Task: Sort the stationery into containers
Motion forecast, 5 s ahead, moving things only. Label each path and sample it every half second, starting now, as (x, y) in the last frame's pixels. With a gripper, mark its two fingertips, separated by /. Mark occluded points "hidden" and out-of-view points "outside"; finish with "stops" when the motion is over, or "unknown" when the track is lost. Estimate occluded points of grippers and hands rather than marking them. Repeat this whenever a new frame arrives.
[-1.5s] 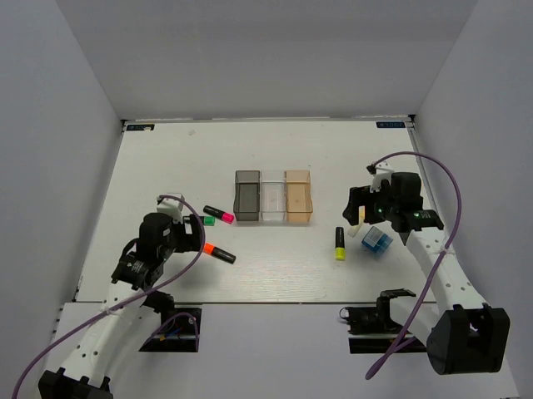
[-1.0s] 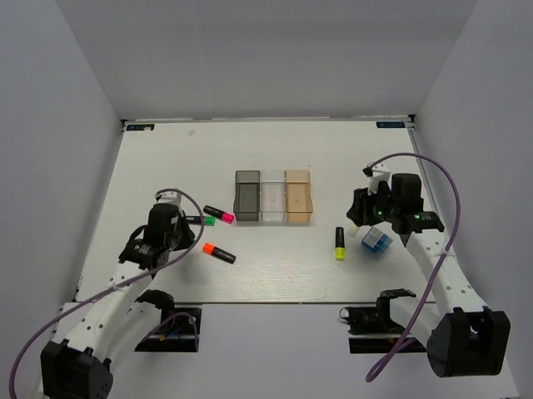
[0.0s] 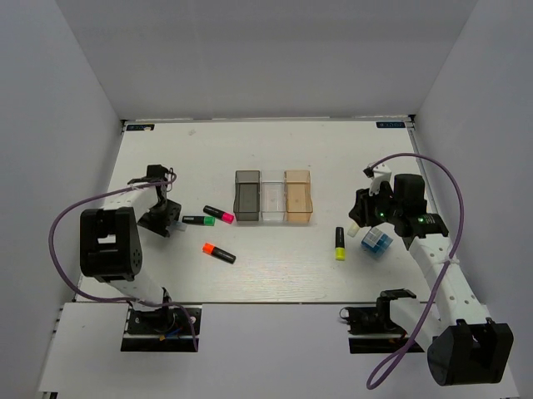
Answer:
light blue stick: (175, 225) (188, 204) (202, 182) (240, 177) (246, 186) (248, 199) stops
pale yellow stick: (357, 223) (357, 223) (357, 223) (357, 223) (357, 223) (357, 223) (357, 223) (357, 223) (357, 223) (333, 186) (265, 165)
robot's left gripper: (167, 236)/(175, 221) (169, 229)/(172, 224) (188, 190)/(194, 186) (238, 173)/(244, 173) (246, 184)/(252, 185) (242, 185)/(258, 188) (205, 212)/(232, 216) (193, 226)/(220, 229) (192, 226)/(219, 229) (191, 227)/(218, 230) (186, 237)/(202, 234)
robot's right gripper: (350, 213)/(359, 210) (349, 213)/(363, 209) (348, 220)/(350, 219) (344, 227)/(356, 223) (348, 225)/(363, 222) (352, 217)/(368, 216) (352, 218)/(366, 219) (352, 222)/(367, 224) (355, 222)/(360, 223) (337, 198)/(342, 198) (264, 171)/(268, 171)

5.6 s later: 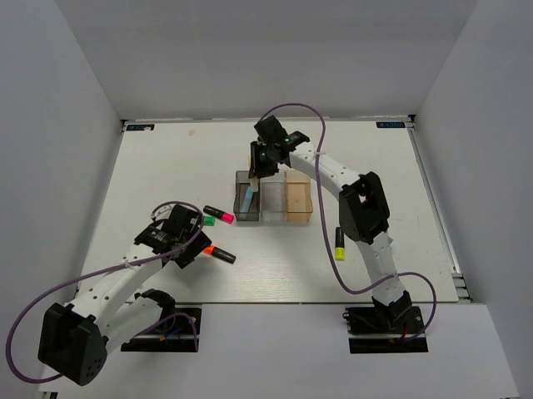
pale yellow stick: (252, 174) (251, 194) (252, 199) stops
orange-capped black highlighter: (219, 254) (219, 254) (219, 256) (220, 256) (232, 239) (280, 183) (272, 191) (273, 196) stops
robot's left gripper: (193, 258)/(208, 245) (202, 259)/(215, 246) (207, 258)/(219, 245) (211, 256)/(216, 250) (224, 231)/(231, 228) (278, 175)/(286, 176) (268, 182)/(276, 183) (258, 181)/(279, 183) (183, 218)/(203, 207) (186, 233)/(202, 217) (187, 228)/(202, 211)
robot's right gripper: (250, 177)/(255, 177) (242, 182)/(254, 182) (266, 181)/(277, 178) (290, 192)/(303, 190) (321, 203)/(321, 203) (331, 214)/(332, 213) (327, 216)/(342, 210) (330, 227)/(343, 224) (332, 236)/(348, 235) (339, 239)/(346, 239) (341, 235)/(347, 235)

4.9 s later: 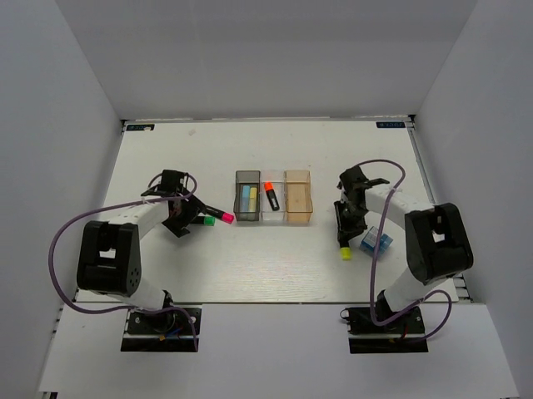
yellow-capped black highlighter: (344, 243) (342, 214) (311, 177) (282, 185) (269, 198) (266, 205) stops
green-capped black highlighter: (198, 220) (198, 220) (197, 225) (195, 228) (220, 200) (251, 183) (274, 189) (272, 196) stops
robot's left gripper: (188, 230)/(203, 213) (186, 224)/(199, 211) (193, 227)/(198, 222) (189, 233)/(196, 228) (204, 189)/(212, 185) (257, 172)/(265, 169) (267, 182)/(279, 179) (247, 185)/(252, 184) (199, 217)/(213, 205) (208, 218)/(220, 205) (211, 218)/(215, 213)
robot's right gripper: (341, 238)/(346, 238) (338, 208)/(344, 207) (305, 169)/(310, 169) (273, 179)/(278, 179) (265, 192)/(279, 190) (312, 180)/(312, 180) (337, 206)/(340, 206) (340, 204)/(340, 204) (342, 204)/(359, 203) (347, 203)/(364, 203) (350, 201)/(366, 202)

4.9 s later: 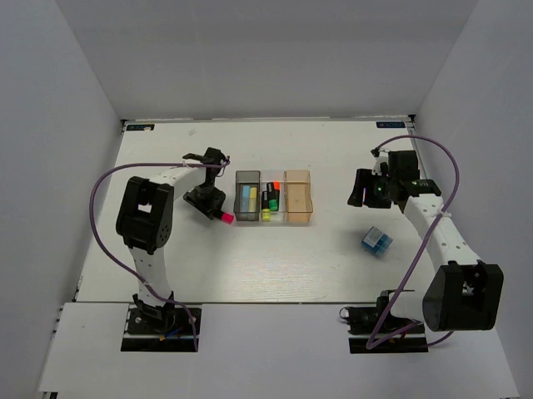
pink-capped black highlighter: (218, 214) (208, 209) (252, 191) (274, 192) (280, 195) stops
blue jar with white label: (376, 241) (376, 241) (376, 241) (376, 241) (376, 241) (376, 241) (376, 241) (379, 241) (340, 193) (303, 178) (299, 180)
robot's left gripper: (210, 219)/(217, 211) (199, 213)/(205, 209) (254, 184)/(261, 182) (273, 181)/(284, 180) (260, 183)/(275, 183) (203, 223)/(229, 227) (194, 235)/(220, 238) (192, 238)/(219, 242) (189, 239)/(216, 242) stops
robot's right gripper: (349, 201)/(366, 202) (353, 201)/(362, 202) (353, 209)/(353, 209) (346, 214)/(366, 211) (361, 230)/(381, 218) (367, 243)/(383, 226) (364, 246)/(375, 231) (369, 246)/(379, 233) (329, 190)/(341, 182) (289, 171)/(305, 175) (289, 174)/(305, 177)

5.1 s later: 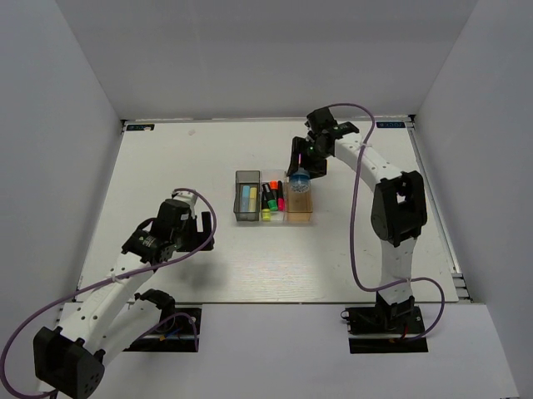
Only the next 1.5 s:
blue jar with white label: (300, 180) (300, 187) (299, 193) (297, 197)
robot's right gripper: (289, 175)/(306, 178) (289, 183)/(306, 185) (290, 188)/(307, 189) (295, 178)/(304, 179)

